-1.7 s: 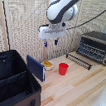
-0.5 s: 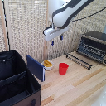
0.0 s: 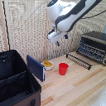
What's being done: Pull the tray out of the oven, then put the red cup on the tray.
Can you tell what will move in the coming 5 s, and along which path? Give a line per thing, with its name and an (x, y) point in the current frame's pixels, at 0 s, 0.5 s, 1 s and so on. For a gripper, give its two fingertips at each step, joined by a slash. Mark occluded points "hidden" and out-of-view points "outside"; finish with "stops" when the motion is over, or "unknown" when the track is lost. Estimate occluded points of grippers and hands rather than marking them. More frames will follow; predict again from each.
gripper: (66, 39)/(59, 44) (71, 38)/(65, 45) (75, 39)/(69, 47) (80, 41)/(75, 48) (85, 41)/(80, 48) (89, 41)/(84, 48) (91, 44)/(87, 51) (93, 46)/(89, 53) (94, 47)/(90, 54) (93, 49)/(92, 52) (93, 49)/(93, 50)

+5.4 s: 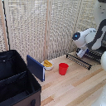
dark ridged oven tray: (96, 47) (92, 49) (91, 49) stops
gripper: (89, 51)/(89, 51) (85, 53)/(85, 53) (84, 53)/(81, 57) (84, 50)/(80, 56) (85, 48)/(80, 55) (87, 50)/(79, 56) (81, 52)/(74, 57) (75, 55)/(68, 60) (73, 61)/(66, 65) (72, 63)/(64, 66) (73, 66)/(66, 69)

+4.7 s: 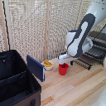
red cup: (63, 69) (64, 68) (65, 68) (66, 63) (67, 58) (68, 47) (68, 40) (69, 38) (72, 36) (76, 39) (81, 42)
gripper: (72, 64)/(65, 67) (72, 68)/(67, 69) (69, 68)/(68, 69) (70, 68)/(70, 68) (72, 59)/(71, 59) (74, 49)/(73, 49) (73, 42)/(72, 42) (71, 39)/(71, 39) (77, 38)/(77, 38) (87, 40)/(86, 40) (89, 44)/(89, 44)

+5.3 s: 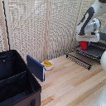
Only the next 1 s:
gripper: (89, 46)/(89, 46) (91, 46)/(87, 46) (93, 42)/(85, 42)

